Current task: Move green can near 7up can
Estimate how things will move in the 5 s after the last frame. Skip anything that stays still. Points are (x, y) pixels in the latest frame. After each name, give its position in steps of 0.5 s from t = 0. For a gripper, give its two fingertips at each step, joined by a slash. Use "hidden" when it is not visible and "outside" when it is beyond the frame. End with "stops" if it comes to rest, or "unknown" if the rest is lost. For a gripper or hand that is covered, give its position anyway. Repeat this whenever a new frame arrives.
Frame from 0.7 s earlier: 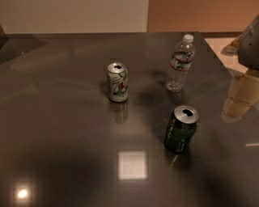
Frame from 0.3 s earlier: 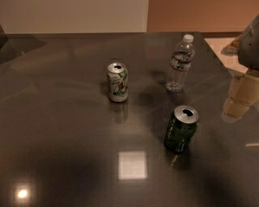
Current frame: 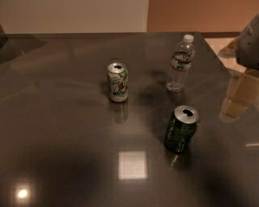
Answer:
green soda can: (181, 129) (181, 129) (181, 129) (181, 129) (181, 129) (181, 129) (179, 128) (173, 122) (159, 108) (145, 101) (138, 99)
robot gripper: (219, 54)/(225, 120) (209, 64)/(221, 131) (199, 73)/(214, 142) (190, 83)/(206, 152) (183, 90)/(200, 158) (178, 98)/(194, 157) (175, 103)/(186, 147) (169, 101)/(175, 133) (157, 88)/(159, 117) (144, 83)/(143, 110) (137, 81)/(134, 108)

